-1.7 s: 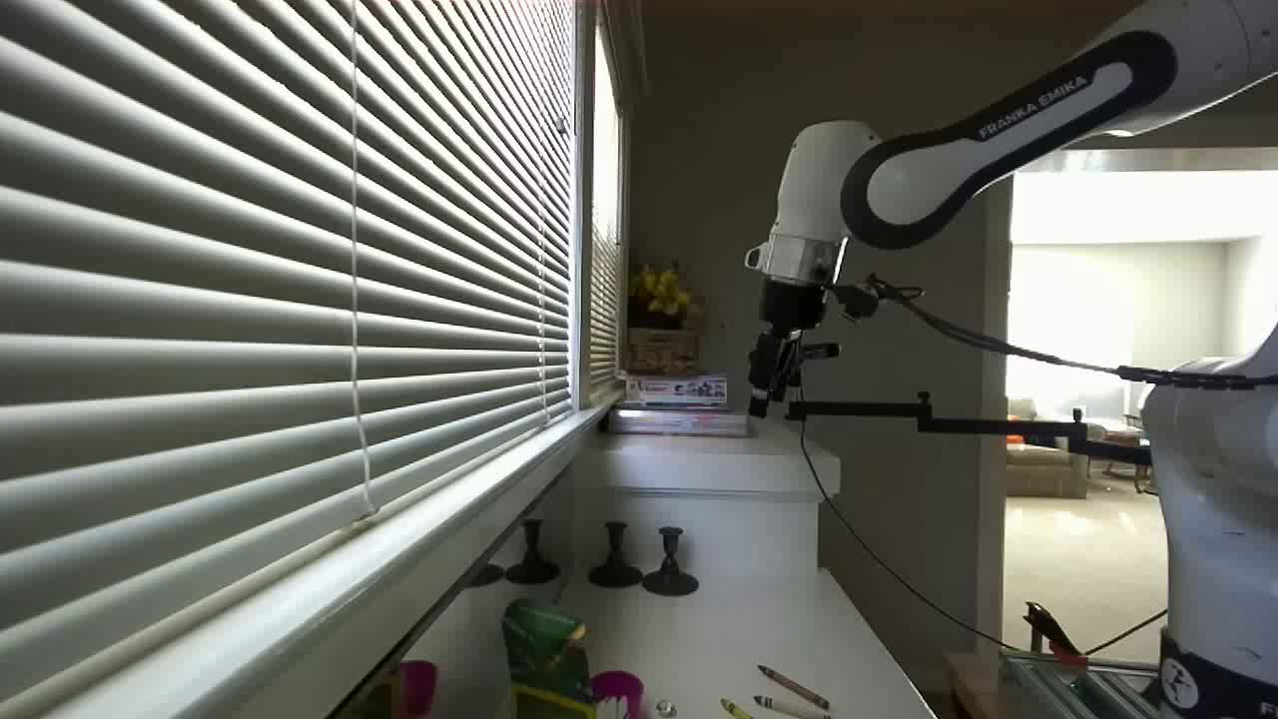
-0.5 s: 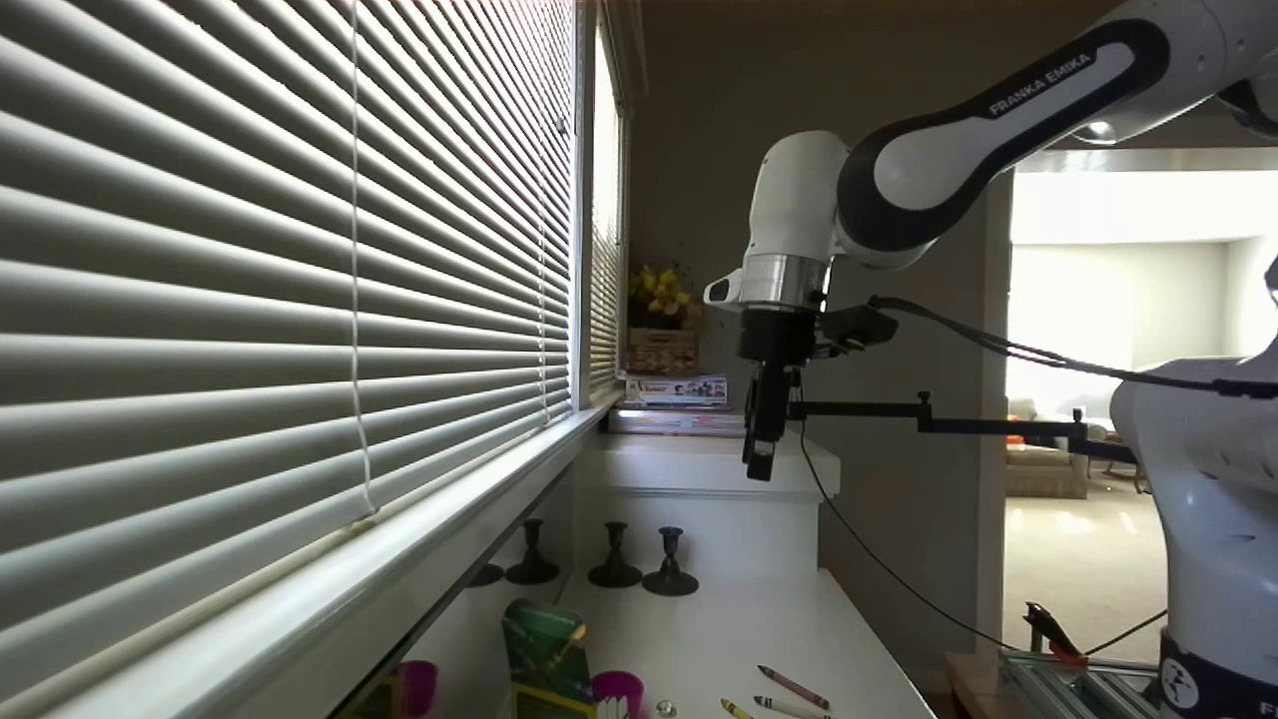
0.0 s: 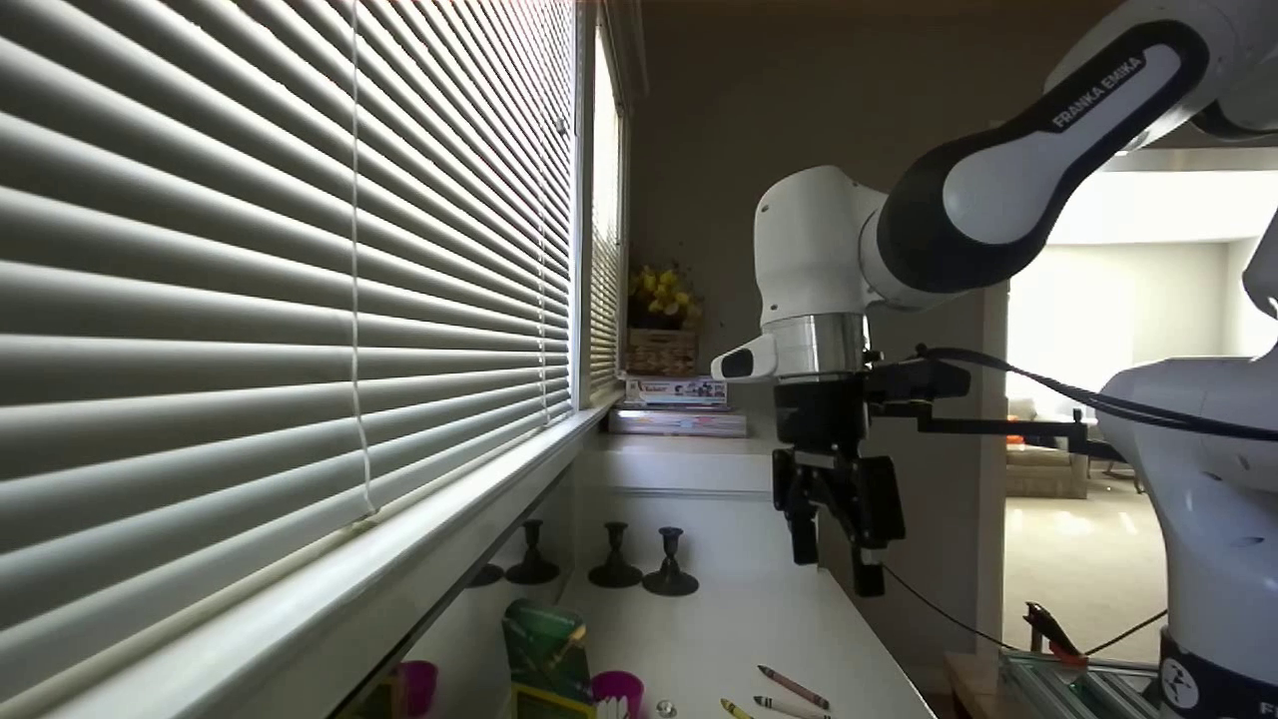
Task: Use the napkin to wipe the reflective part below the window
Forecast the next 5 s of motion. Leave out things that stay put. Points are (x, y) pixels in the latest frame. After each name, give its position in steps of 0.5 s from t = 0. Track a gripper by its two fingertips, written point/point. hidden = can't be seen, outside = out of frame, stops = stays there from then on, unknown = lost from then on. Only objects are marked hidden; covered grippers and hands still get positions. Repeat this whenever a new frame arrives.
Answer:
white paper napkin: hidden hidden hidden hidden hidden hidden hidden hidden hidden (766, 696) (698, 615)
gripper: (809, 564)/(866, 593) (816, 582)/(883, 615) (817, 655)/(912, 713) outside outside outside outside outside outside outside (709, 604)/(710, 605)

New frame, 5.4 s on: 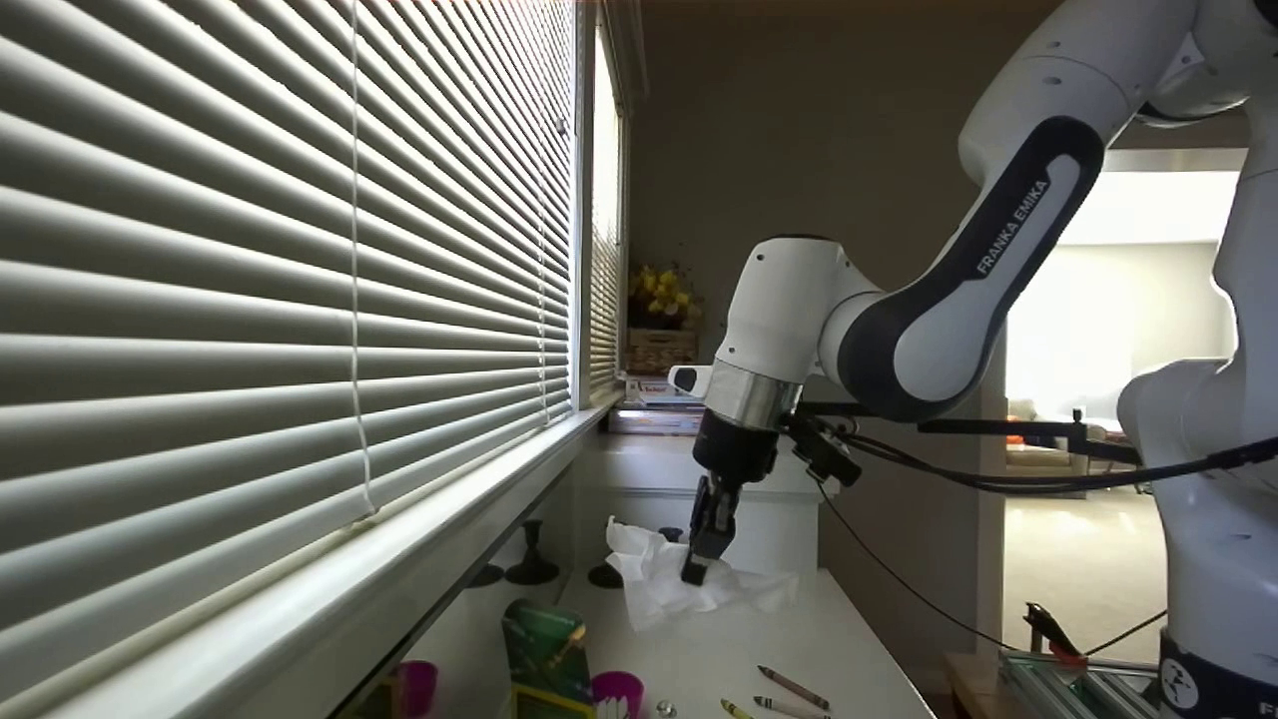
white paper napkin: (683, 579) (630, 579) (580, 614) (552, 633) (535, 621) (524, 622) (531, 623) (539, 625) (534, 621) (548, 587) (570, 569)
gripper: (691, 580)/(691, 581) (622, 576)/(622, 577) (587, 616)/(587, 616) (558, 625)/(557, 625) (525, 597)/(524, 597) (513, 625)/(512, 625) (534, 633)/(533, 634) (531, 610)/(531, 610) (508, 611)/(507, 611) (538, 566)/(538, 566) (564, 563)/(564, 564)

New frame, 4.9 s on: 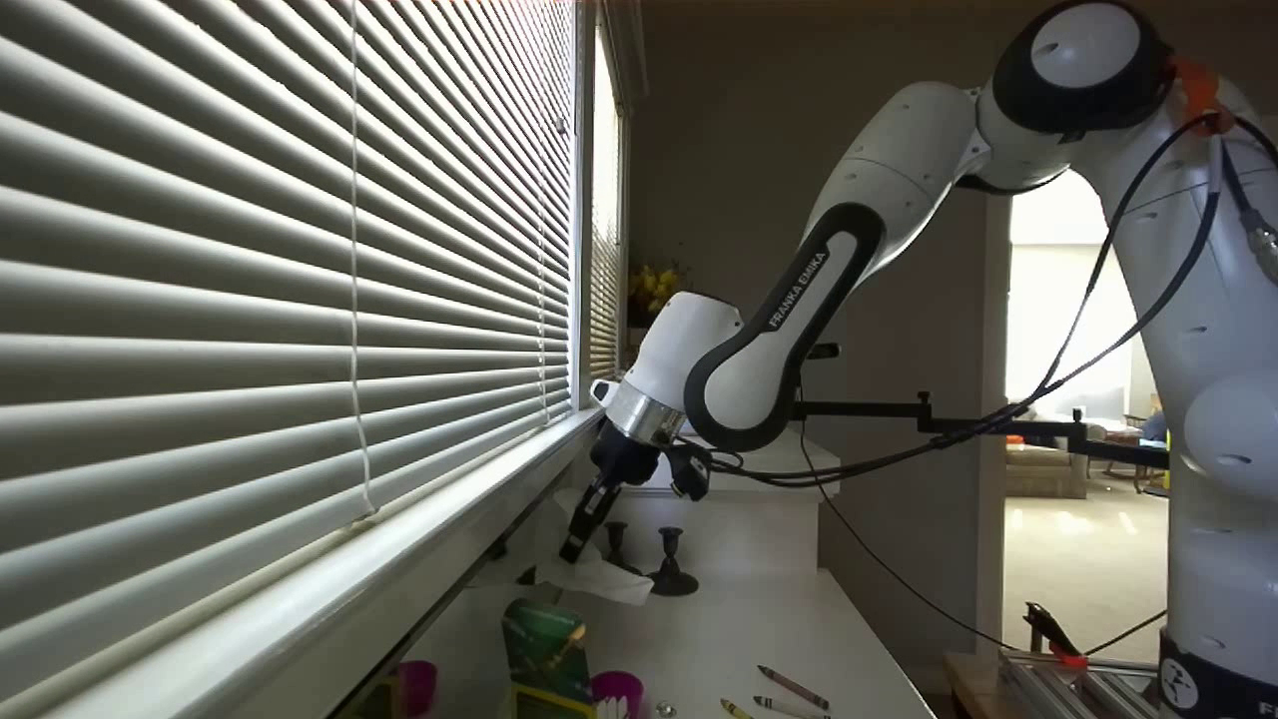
white paper napkin: (573, 563) (560, 586) (547, 608) (536, 628) (542, 613) (548, 598) (549, 588) (545, 582) (576, 543) (598, 554) (673, 589)
gripper: (568, 559)/(567, 560) (536, 584)/(536, 584) (518, 626)/(518, 627) (509, 633)/(509, 634) (544, 564)/(544, 564) (547, 553)/(547, 554) (517, 605)/(517, 605) (514, 580)/(514, 580) (555, 539)/(555, 539) (582, 558)/(582, 558) (665, 592)/(665, 593)

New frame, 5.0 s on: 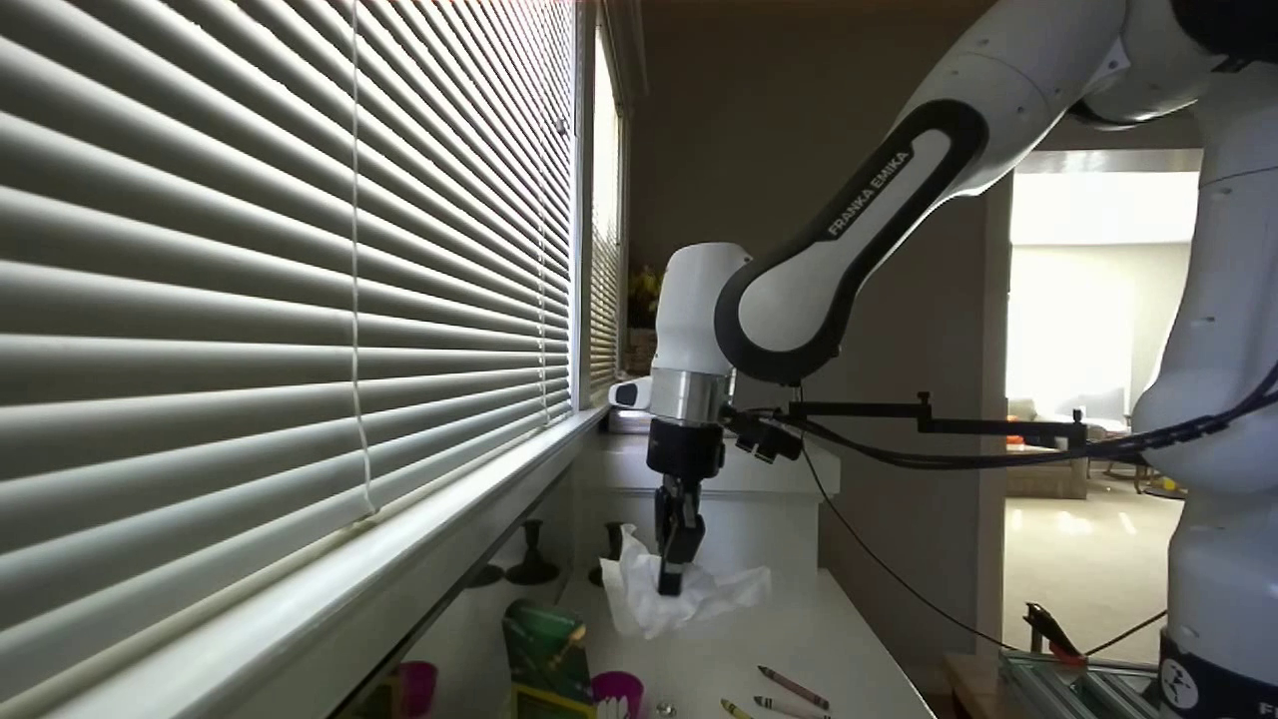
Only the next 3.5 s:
white paper napkin: (673, 589) (733, 623) (742, 665) (740, 704) hidden hidden hidden hidden
gripper: (665, 592)/(665, 593) (735, 622)/(735, 623) (749, 674)/(749, 674) outside outside outside (748, 683)/outside (759, 610)/(815, 661)

